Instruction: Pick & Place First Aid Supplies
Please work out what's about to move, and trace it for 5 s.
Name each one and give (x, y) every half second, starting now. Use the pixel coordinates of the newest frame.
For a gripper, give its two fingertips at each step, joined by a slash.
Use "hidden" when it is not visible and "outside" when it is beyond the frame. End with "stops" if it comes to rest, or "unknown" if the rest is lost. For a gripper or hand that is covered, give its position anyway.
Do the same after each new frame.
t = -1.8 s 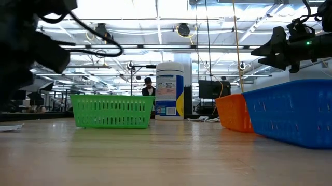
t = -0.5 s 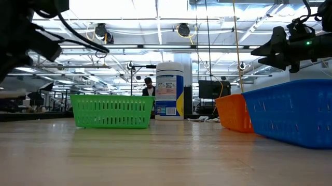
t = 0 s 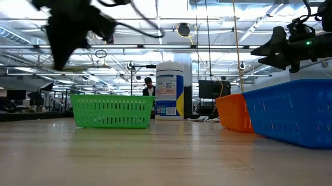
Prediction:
flat white packet: (69, 69) (103, 76) (123, 95) (114, 120) stops
robot's left gripper: (55, 70)/(55, 70) (94, 77)/(94, 77) (115, 95)/(116, 95) (113, 90)/(113, 82) (118, 77)/(98, 65) (53, 75)/(3, 53) outside outside outside outside (23, 79)/(23, 79)

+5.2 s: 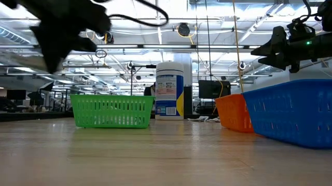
large white gauze packet: (35, 63) (85, 72) (118, 93) (124, 112) (122, 117) stops
robot's left gripper: (52, 72)/(52, 72) (102, 74)/(102, 74) (132, 97)/(132, 96) (139, 98)/(139, 93) (133, 89)/(144, 84) (92, 82)/(111, 76) outside/(21, 87) outside outside outside outside

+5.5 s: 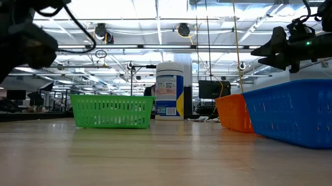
white gauze packet: hidden hidden (110, 80) (114, 85) (116, 106) (115, 115) stops
robot's left gripper: outside (19, 82)/(19, 82) (104, 83)/(104, 83) (122, 88)/(122, 88) (123, 91)/(124, 89) (104, 86)/(104, 77) (66, 81)/(49, 71) outside outside outside outside

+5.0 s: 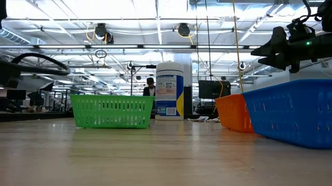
wide white packet: hidden hidden (22, 86) (50, 93) (85, 102) (113, 110) (111, 113) stops
robot's left gripper: outside outside (10, 89)/(10, 89) (89, 72)/(89, 72) (116, 93)/(116, 93) (115, 99)/(115, 98) (98, 87)/(92, 81) (74, 75)/(49, 63) (1, 79)/outside outside outside

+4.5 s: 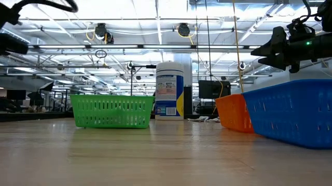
bent white packet: hidden hidden hidden hidden hidden hidden (121, 70) (123, 93) (123, 110) stops
robot's left gripper: outside outside outside outside outside (37, 76)/(37, 76) (105, 71)/(105, 71) (104, 97)/(104, 97) (106, 95)/(111, 94) (94, 68)/(117, 65) outside/(8, 68)

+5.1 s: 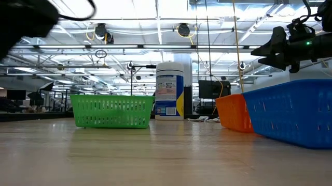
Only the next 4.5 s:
thin white packet: hidden hidden hidden hidden hidden hidden hidden hidden (101, 81) (109, 101)
robot's left gripper: outside outside outside outside outside outside outside (67, 78)/(67, 78) (99, 82)/(99, 82) (111, 98)/(111, 97)

